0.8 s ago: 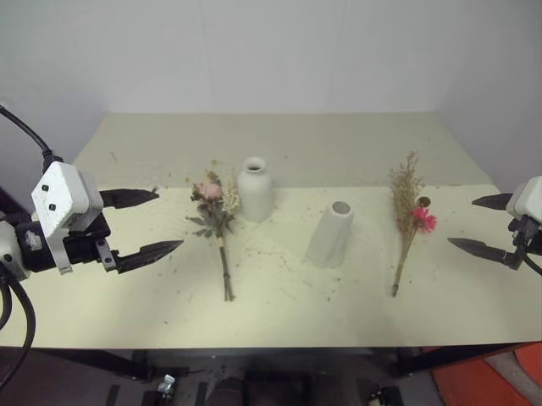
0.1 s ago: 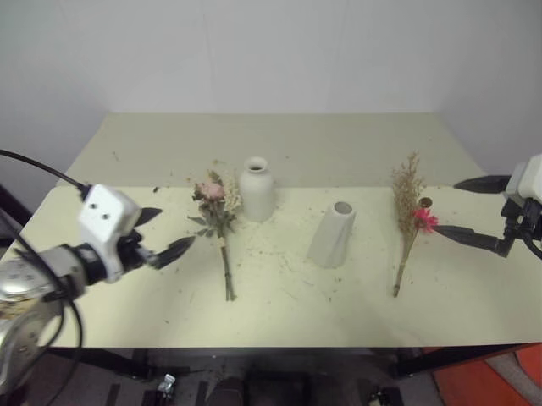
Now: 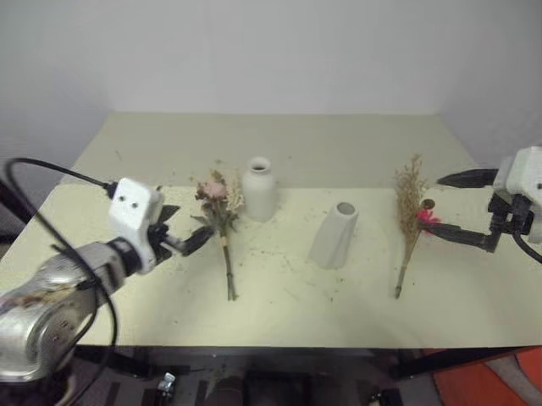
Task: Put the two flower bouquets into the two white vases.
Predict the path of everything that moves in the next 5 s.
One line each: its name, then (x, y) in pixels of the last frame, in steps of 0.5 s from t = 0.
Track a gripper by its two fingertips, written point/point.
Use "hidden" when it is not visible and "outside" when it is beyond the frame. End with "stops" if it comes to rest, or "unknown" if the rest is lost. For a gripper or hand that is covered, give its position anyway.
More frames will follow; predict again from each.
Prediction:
pale pink rose bouquet: (220, 217) (220, 217) (224, 216) (218, 205) (146, 102) (168, 27) (203, 27) (225, 40) (245, 53) (261, 74) (275, 101)
left gripper: (180, 207)/(213, 228) (189, 211)/(227, 224) (210, 222)/(233, 227) (213, 220)/(223, 221) (164, 143)/(171, 143) (194, 60)/(199, 60) (228, 60)/(232, 60) (247, 82)/(251, 82) (262, 99)/(266, 99) (266, 114)/(276, 120) (262, 130)/(282, 144)
right gripper: (437, 181)/(418, 225) (398, 179)/(385, 227) (389, 182)/(377, 229) (400, 187)/(386, 233) (410, 191)/(393, 234) (420, 206)/(394, 246) (423, 212)/(392, 253) (427, 217)/(394, 256) (431, 216)/(396, 256) (432, 214)/(397, 253) (433, 213)/(399, 252)

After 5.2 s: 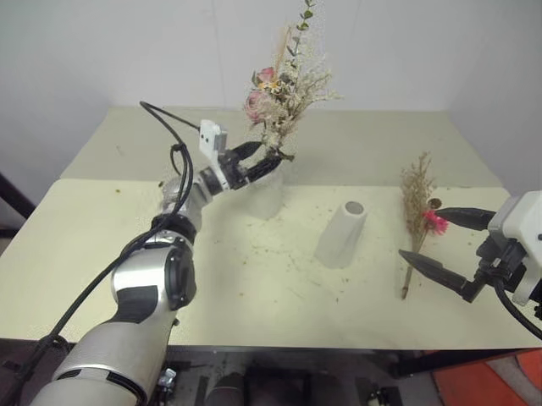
pale pink rose bouquet: (278, 108) (272, 108) (271, 108) (269, 108) (266, 108) (263, 108) stops
dried grass bouquet with magenta flower: (417, 217) (417, 217) (417, 217) (422, 178) (428, 138) (447, 70) (421, 75) (395, 80) (376, 101) (356, 122) (339, 142)
left gripper: (262, 142)/(282, 158) (202, 151)/(217, 180) (242, 173)/(239, 218) (234, 173)/(235, 218) (227, 173)/(231, 218) (217, 173)/(225, 216) (208, 179)/(218, 219) (199, 185)/(212, 223) stops
right gripper: (434, 211)/(399, 250) (434, 210)/(401, 243) (433, 217)/(397, 255) (438, 194)/(413, 218) (444, 171)/(429, 182) (441, 128)/(431, 128) (402, 131)/(394, 130) (362, 134)/(357, 133) (358, 151)/(344, 150) (354, 168)/(330, 167) (352, 185)/(317, 186)

